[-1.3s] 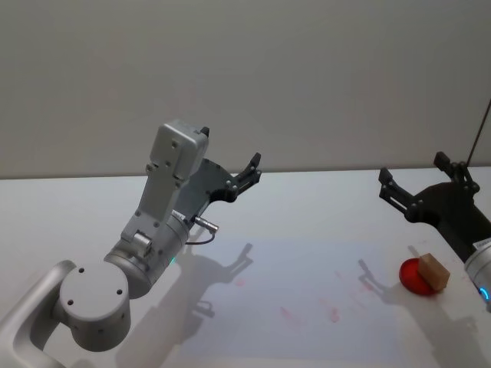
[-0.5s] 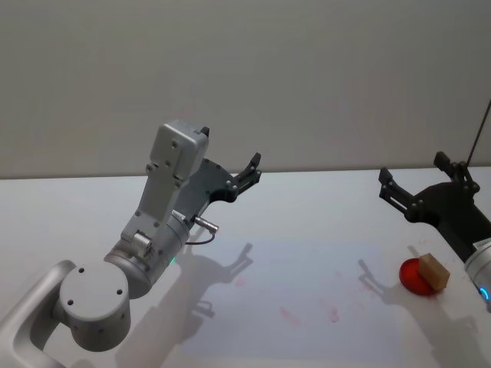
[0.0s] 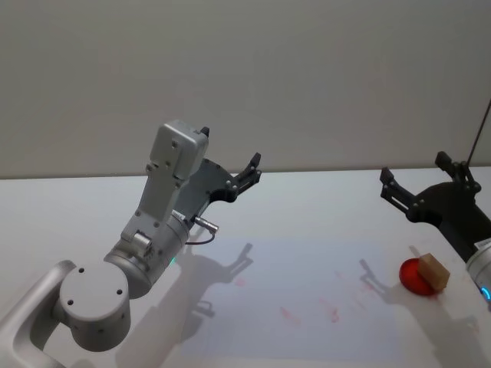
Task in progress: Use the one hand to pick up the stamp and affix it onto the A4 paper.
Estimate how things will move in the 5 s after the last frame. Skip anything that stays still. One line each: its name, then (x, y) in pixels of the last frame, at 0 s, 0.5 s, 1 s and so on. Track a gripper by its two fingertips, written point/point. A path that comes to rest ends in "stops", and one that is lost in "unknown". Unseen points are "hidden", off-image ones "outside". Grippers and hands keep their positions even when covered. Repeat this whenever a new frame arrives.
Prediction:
robot's right gripper: (386, 174)/(438, 158) (408, 188)/(459, 172) (428, 222)/(478, 205) (437, 245)/(485, 228) (439, 262)/(486, 244) (434, 273)/(480, 255) (427, 278)/(472, 260) (423, 280)/(468, 262) (419, 277)/(464, 260) (416, 273)/(457, 258) (424, 267)/(445, 260)

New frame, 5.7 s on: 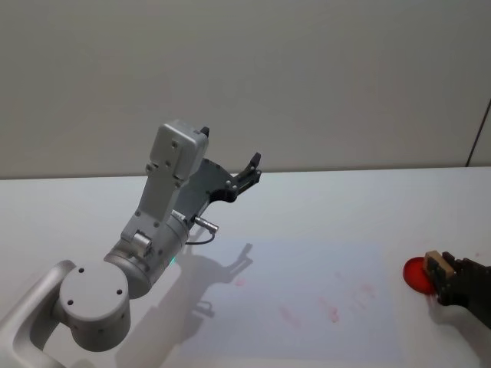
brown rectangular stamp: (438, 269) (437, 268) (434, 268) (432, 269) (427, 265) (416, 247) (397, 238) (376, 243) (357, 255) (340, 273) (324, 292)
round red ink pad: (424, 275) (424, 275) (423, 274) (422, 274) (418, 272) (414, 271) (400, 274) (381, 280) (367, 287) (362, 298) (356, 308)
robot's right gripper: (432, 263)/(442, 259) (430, 262)/(441, 258) (427, 262)/(438, 258) (424, 265)/(434, 261) (420, 263)/(430, 259) (411, 240)/(421, 237) (391, 234)/(401, 231) (373, 238)/(383, 233) (348, 256)/(358, 251) (323, 281)/(333, 274) (315, 292)/(325, 286)

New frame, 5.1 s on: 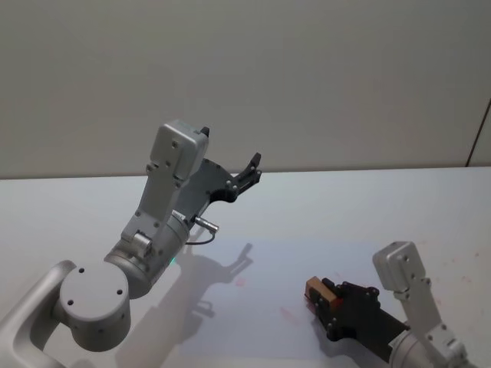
brown rectangular stamp: (321, 295) (318, 298) (318, 299) (318, 292) (325, 257) (357, 235) (394, 233) (402, 245) (391, 263) (374, 279) (361, 291)
robot's right gripper: (314, 293)/(324, 287) (310, 298)/(319, 292) (311, 303)/(320, 296) (311, 295)/(321, 289) (319, 259)/(329, 253) (350, 238)/(360, 233) (388, 234)/(399, 229) (399, 247)/(409, 241) (384, 267)/(394, 261) (367, 282)/(377, 276) (354, 294)/(363, 287)

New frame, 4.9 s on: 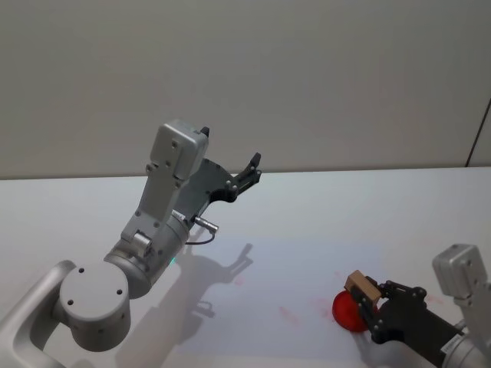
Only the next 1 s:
brown rectangular stamp: (362, 289) (356, 297) (353, 304)
robot's right gripper: (355, 292)/(365, 285) (349, 301)/(358, 294) (342, 306)/(356, 295)

